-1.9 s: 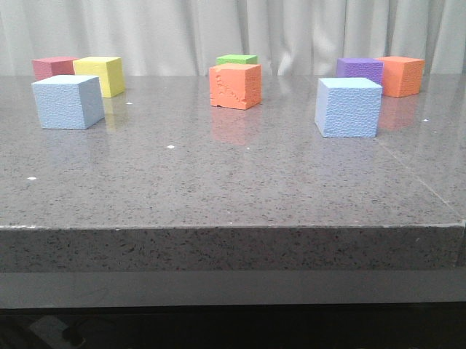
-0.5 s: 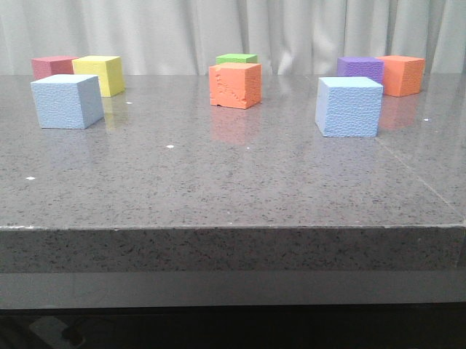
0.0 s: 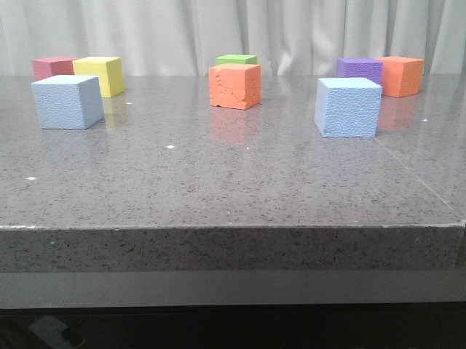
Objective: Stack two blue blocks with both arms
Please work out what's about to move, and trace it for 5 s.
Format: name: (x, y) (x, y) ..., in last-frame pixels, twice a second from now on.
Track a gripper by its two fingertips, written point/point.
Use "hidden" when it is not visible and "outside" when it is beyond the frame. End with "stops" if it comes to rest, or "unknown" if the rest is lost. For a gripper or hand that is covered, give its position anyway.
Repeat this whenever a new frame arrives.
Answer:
textured light blue block: (349, 107) (349, 107) (349, 107) (349, 107) (349, 107) (349, 107) (349, 107) (349, 107) (346, 107) (268, 101) (243, 109)
robot's right gripper: outside outside outside outside outside outside (359, 14)/(418, 19) (318, 74)/(370, 77) (324, 93)/(364, 95) (234, 81)/(277, 84) (209, 95)/(257, 99)

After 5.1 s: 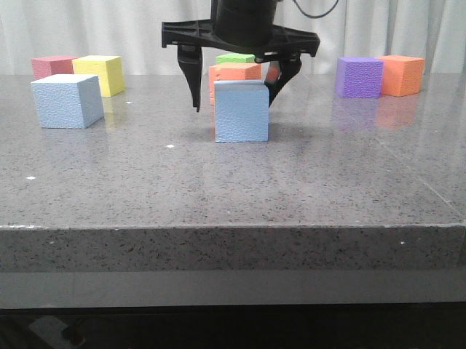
light blue block: (68, 101) (68, 101) (68, 101) (68, 101) (68, 101) (68, 101) (68, 101) (68, 101) (69, 102) (80, 60) (175, 24)
robot's left gripper: outside outside outside outside outside outside outside (37, 54)/(83, 54) (56, 101)/(96, 101) (61, 68)/(92, 69) (176, 20)/(193, 26)
robot's right gripper: (204, 93)/(256, 98) (234, 24)/(289, 28) outside outside stops

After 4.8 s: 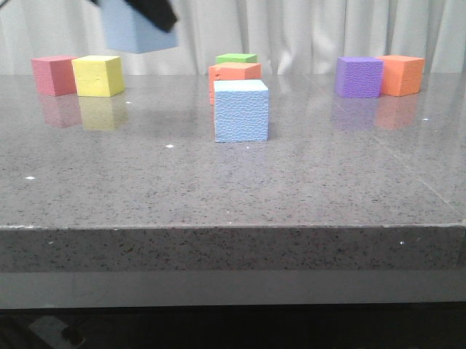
light blue block: (138, 25) (232, 24) (237, 35) (241, 46) (245, 56) (244, 59) stops
robot's left gripper: (126, 24)/(150, 26) (225, 9)/(238, 22) (241, 21)/(248, 36) (245, 42)/(249, 59) (245, 48)/(250, 69) (243, 25)/(249, 49) outside outside outside outside outside

